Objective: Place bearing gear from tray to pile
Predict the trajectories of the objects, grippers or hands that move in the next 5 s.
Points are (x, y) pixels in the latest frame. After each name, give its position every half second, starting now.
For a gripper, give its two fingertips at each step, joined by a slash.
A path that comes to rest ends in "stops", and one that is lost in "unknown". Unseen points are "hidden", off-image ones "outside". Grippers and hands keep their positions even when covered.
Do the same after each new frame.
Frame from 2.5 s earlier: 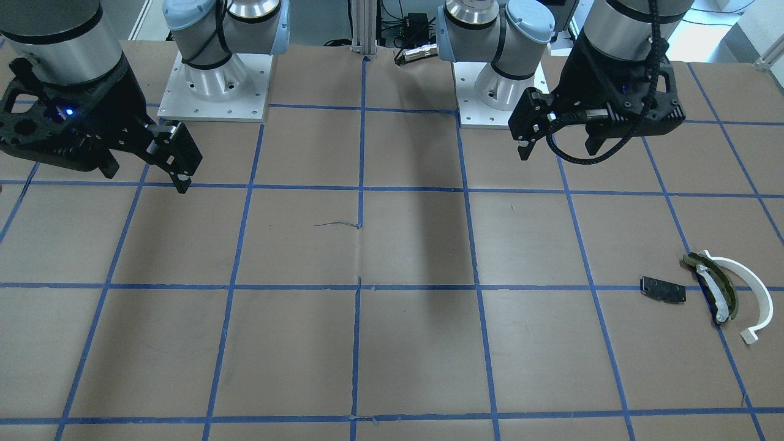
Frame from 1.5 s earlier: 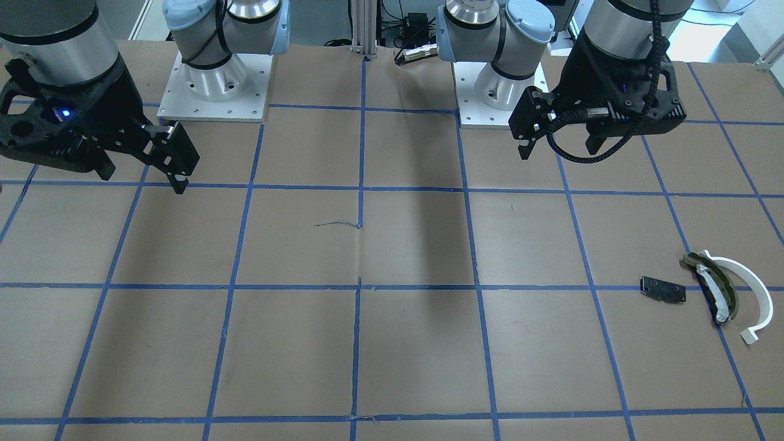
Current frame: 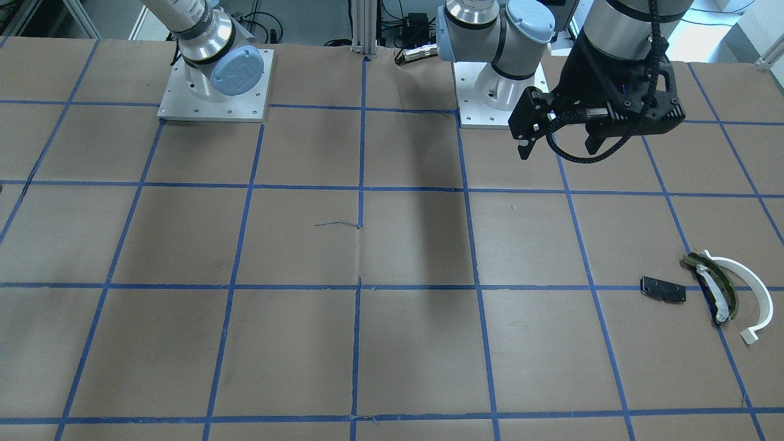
robot's right gripper: outside outside outside outside outside outside outside outside (4, 181)/outside (213, 217)/(197, 219) (324, 245)/(310, 245)

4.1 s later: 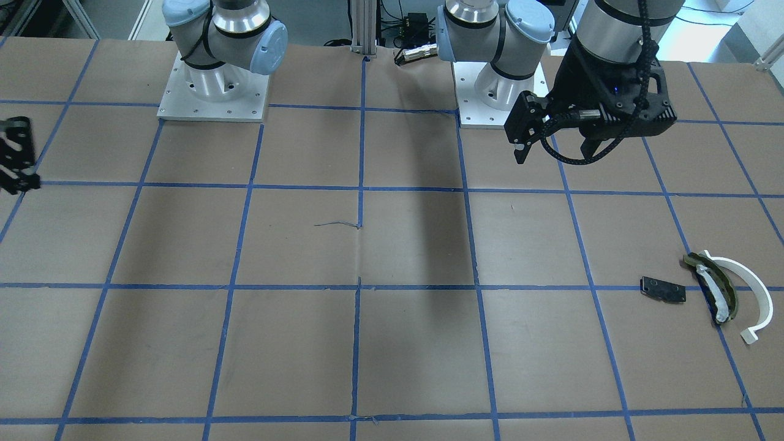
robot's left gripper: (583, 156)/(523, 160) (584, 156)/(523, 160) (584, 152)/(522, 155) (577, 166)/(517, 165) (573, 179)/(512, 178) (563, 187)/(505, 188) (478, 216)/(429, 217) (425, 236)/(381, 236) (412, 247)/(370, 247) (406, 253)/(370, 253) (394, 256)/(381, 256)
robot's right gripper: (43, 185)/(25, 190) (243, 227)/(227, 229) (330, 246)/(316, 246) (360, 263)/(347, 265) (297, 234)/(245, 238) (62, 165)/outside outside outside outside outside outside

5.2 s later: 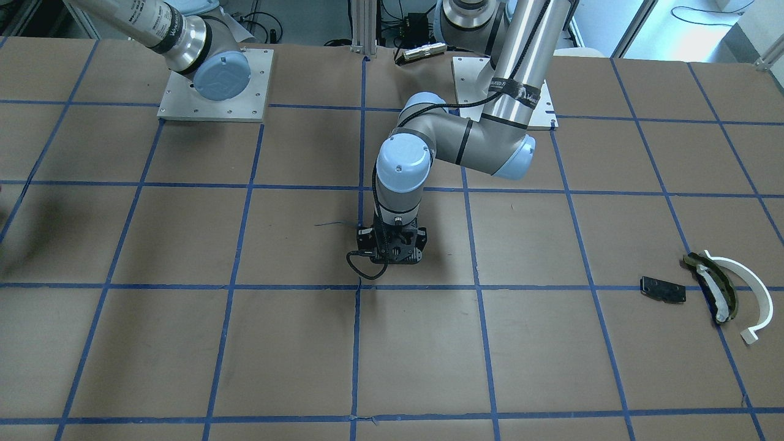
robot's left gripper: (395, 257)/(382, 257) (441, 268)/(427, 268) (576, 262)/(561, 261) (644, 235)/(632, 234) (652, 243)/(640, 243) (648, 252)/(636, 251) (661, 256)/(633, 254) (649, 257)/(619, 256) (618, 258)/(586, 258) (600, 258)/(567, 258) (577, 259)/(545, 259)
robot's right gripper: outside outside outside outside outside outside outside (60, 211)/(45, 225) (228, 241)/(212, 251) (339, 277)/(323, 282) (356, 278)/(313, 287)

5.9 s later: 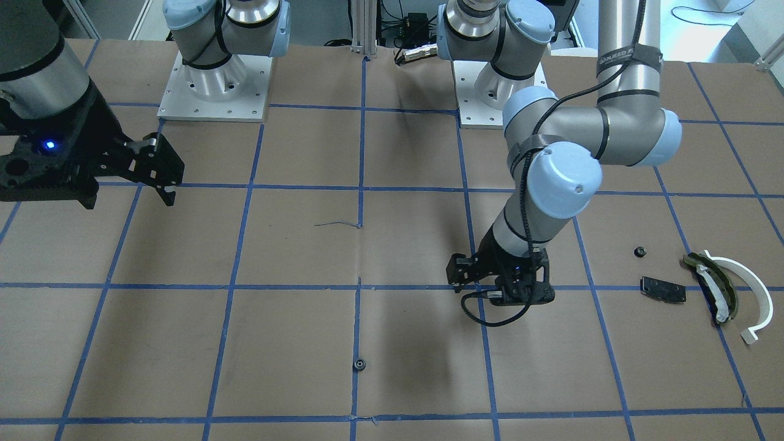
robot's left gripper: (496, 287)/(458, 289) (427, 326)/(383, 331) (382, 341)/(340, 349) (377, 352)/(339, 359) (373, 360)/(340, 367) (366, 363)/(351, 366) (424, 355)/(411, 356) (577, 310)/(565, 310) (633, 249)/(623, 248) stops
robot's right gripper: (171, 202)/(98, 205) (167, 184)/(94, 183) (180, 184)/(111, 178) (210, 206)/(145, 197) (216, 216)/(147, 211) (217, 215)/(147, 211) (219, 215)/(150, 211) (219, 215)/(149, 211) (219, 214)/(150, 210) (221, 213)/(152, 209) (225, 207)/(157, 204)

